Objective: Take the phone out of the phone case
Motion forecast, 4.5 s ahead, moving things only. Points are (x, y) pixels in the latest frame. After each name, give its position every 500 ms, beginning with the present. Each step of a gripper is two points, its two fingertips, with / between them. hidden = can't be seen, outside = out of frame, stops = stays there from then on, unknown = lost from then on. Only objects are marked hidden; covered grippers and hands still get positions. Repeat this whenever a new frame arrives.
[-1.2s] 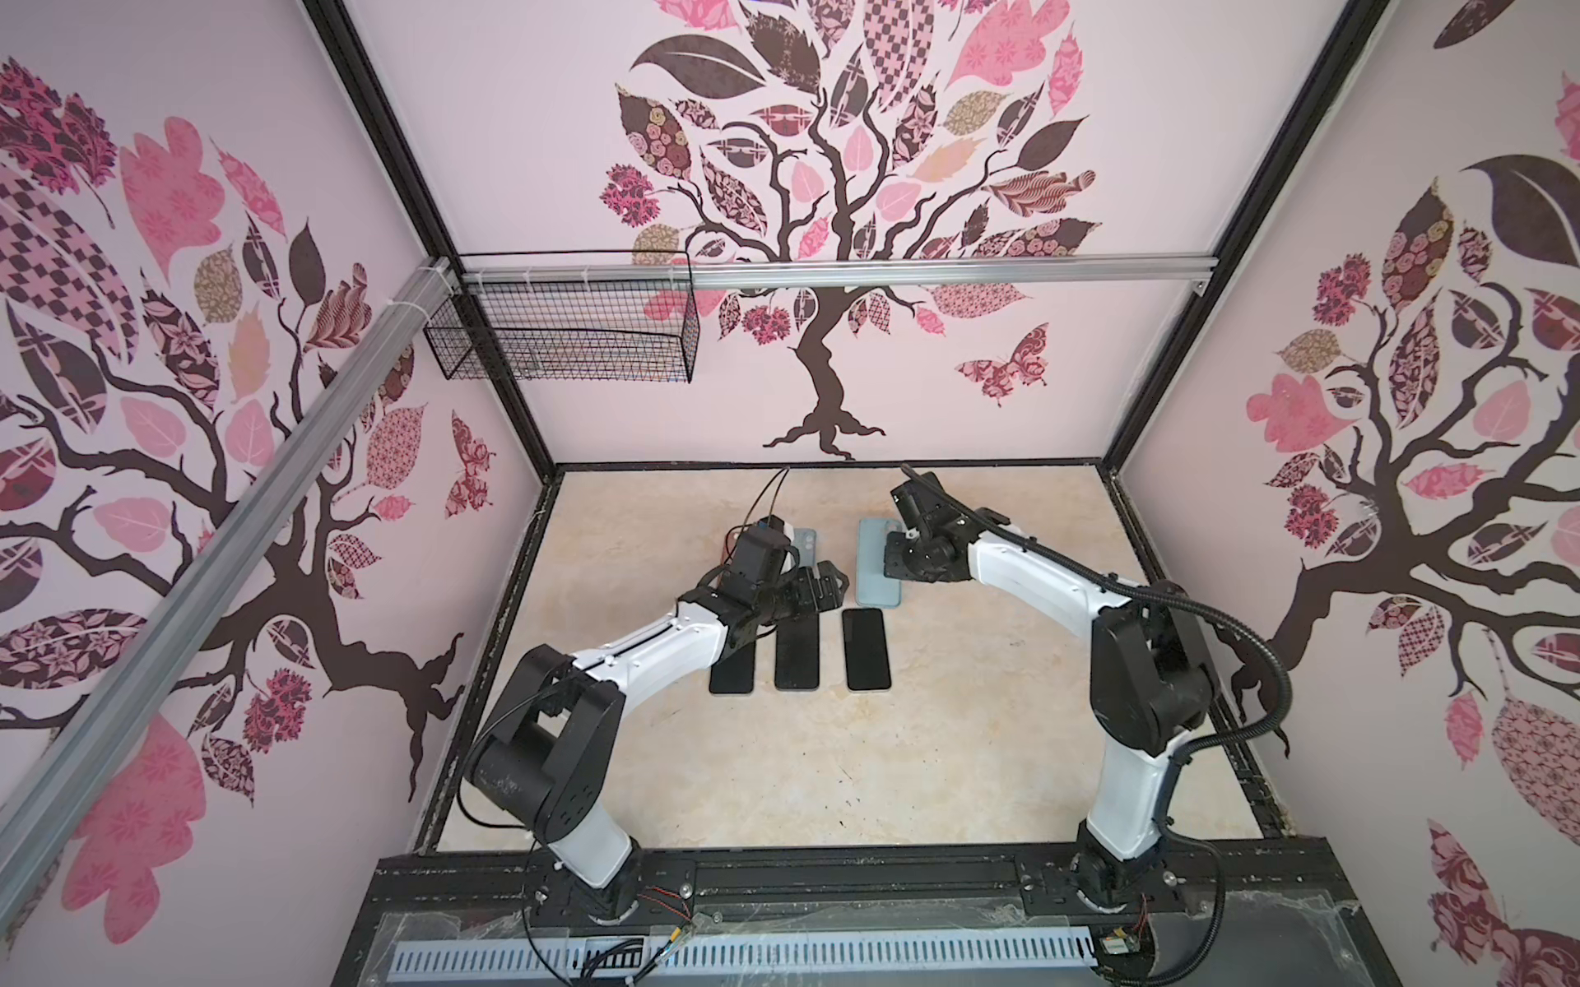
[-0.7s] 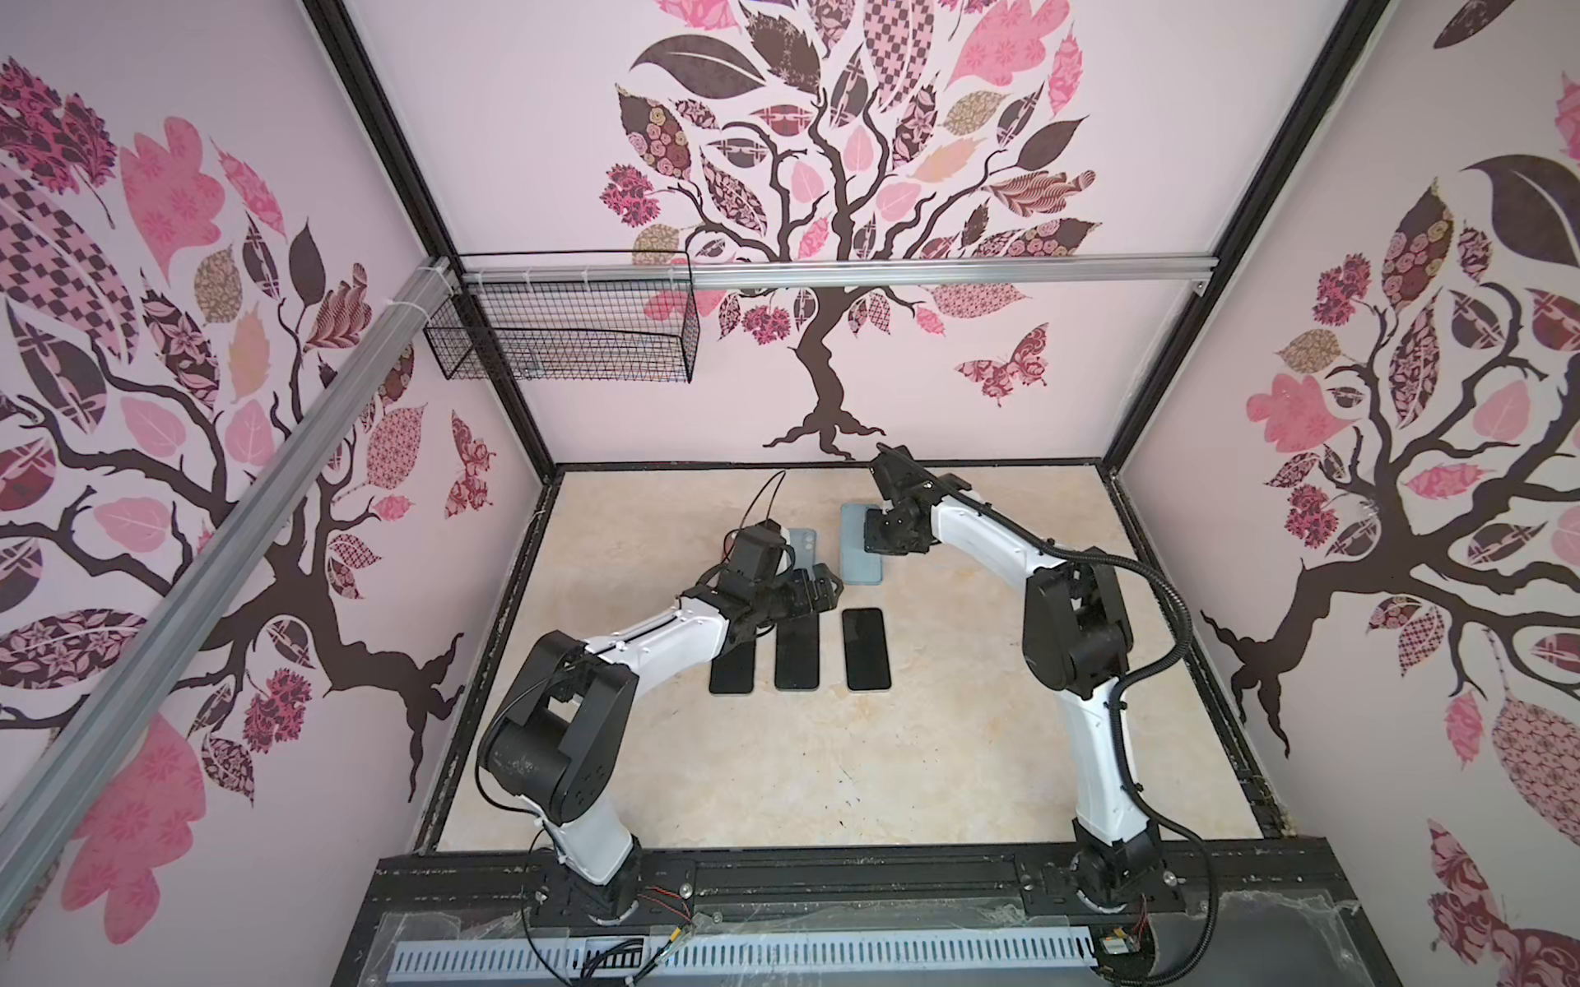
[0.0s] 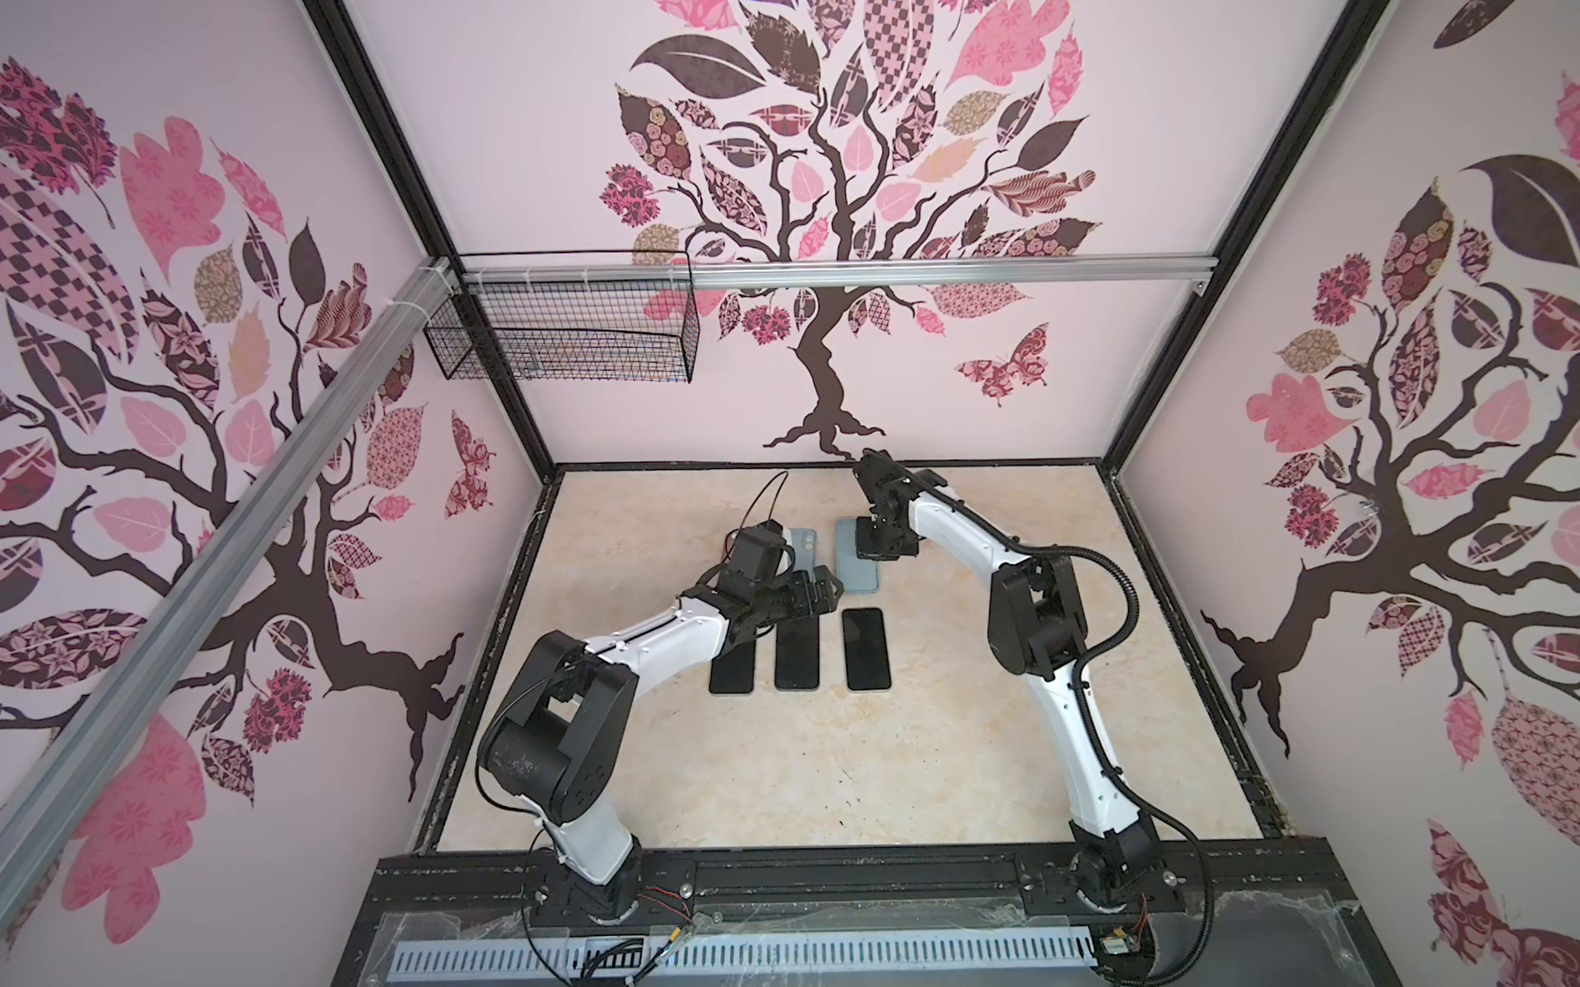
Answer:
robot's left gripper: (792, 598)/(840, 586) (793, 602)/(841, 590) (776, 570)/(828, 564) (716, 566)/(776, 568) (630, 555)/(693, 557) (608, 590)/(669, 586) stops
robot's right gripper: (877, 553)/(878, 553) (872, 556)/(882, 557) (869, 552)/(901, 554) (916, 574)/(972, 582) (979, 564)/(1039, 574) (1019, 589)/(1081, 599) (1025, 592)/(1082, 599) (995, 603)/(1051, 601) (1003, 586)/(1062, 589) unknown

